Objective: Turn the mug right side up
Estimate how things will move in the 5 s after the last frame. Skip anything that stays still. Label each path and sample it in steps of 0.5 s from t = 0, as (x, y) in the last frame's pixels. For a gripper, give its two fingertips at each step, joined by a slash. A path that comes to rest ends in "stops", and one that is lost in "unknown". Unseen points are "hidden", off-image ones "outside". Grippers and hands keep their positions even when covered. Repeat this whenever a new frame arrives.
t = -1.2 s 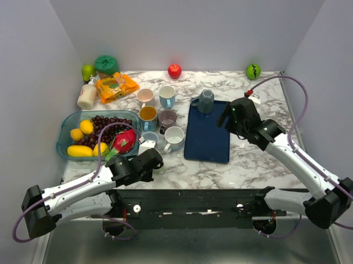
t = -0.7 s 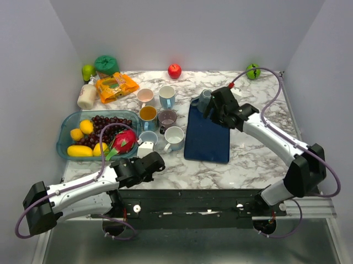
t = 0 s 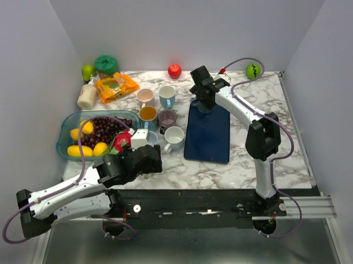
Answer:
grey-blue mug: (205, 102) (206, 103) (212, 107) (215, 108) (215, 108) (215, 106) (213, 85) (217, 68) (219, 70) (222, 70) (221, 73)
robot's left gripper: (142, 162)/(161, 163) (143, 147)/(163, 149) (142, 140)/(163, 144) (141, 136)/(161, 140) (141, 136)/(162, 139) (141, 135)/(162, 139) (148, 131)/(168, 134) (173, 110)/(189, 117) (208, 93)/(217, 103) (214, 91)/(216, 92) (218, 88)/(219, 90)
robot's right gripper: (196, 93)/(207, 104) (201, 96)/(210, 107) (205, 104)/(214, 115) (212, 108)/(220, 114) (211, 111)/(216, 114) (213, 113)/(214, 113) (212, 100)/(213, 100) (213, 81)/(214, 81) (216, 85)/(217, 84) (217, 88)/(217, 87) (215, 87)/(215, 86)

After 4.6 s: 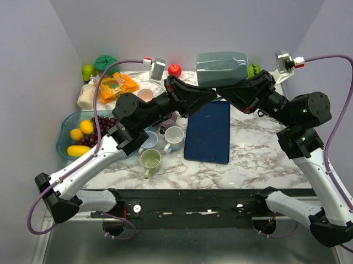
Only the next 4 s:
grey-blue mug: (222, 70) (220, 74) (215, 84) (200, 121) (191, 150) (178, 160) (176, 161) stops
robot's left gripper: (215, 90)/(216, 92) (218, 88)/(219, 89) (207, 99)/(210, 100) (195, 129)/(197, 130) (184, 161)/(186, 162) (172, 169)/(174, 170) (172, 167)/(175, 168) (164, 151)/(182, 157) (150, 116)/(173, 122)
robot's right gripper: (217, 88)/(217, 87) (215, 87)/(215, 86) (210, 99)/(219, 97) (230, 105)/(245, 108) (233, 109)/(249, 112) (231, 115)/(247, 119) (230, 118)/(246, 123) (231, 120)/(246, 125) (241, 109)/(258, 114)

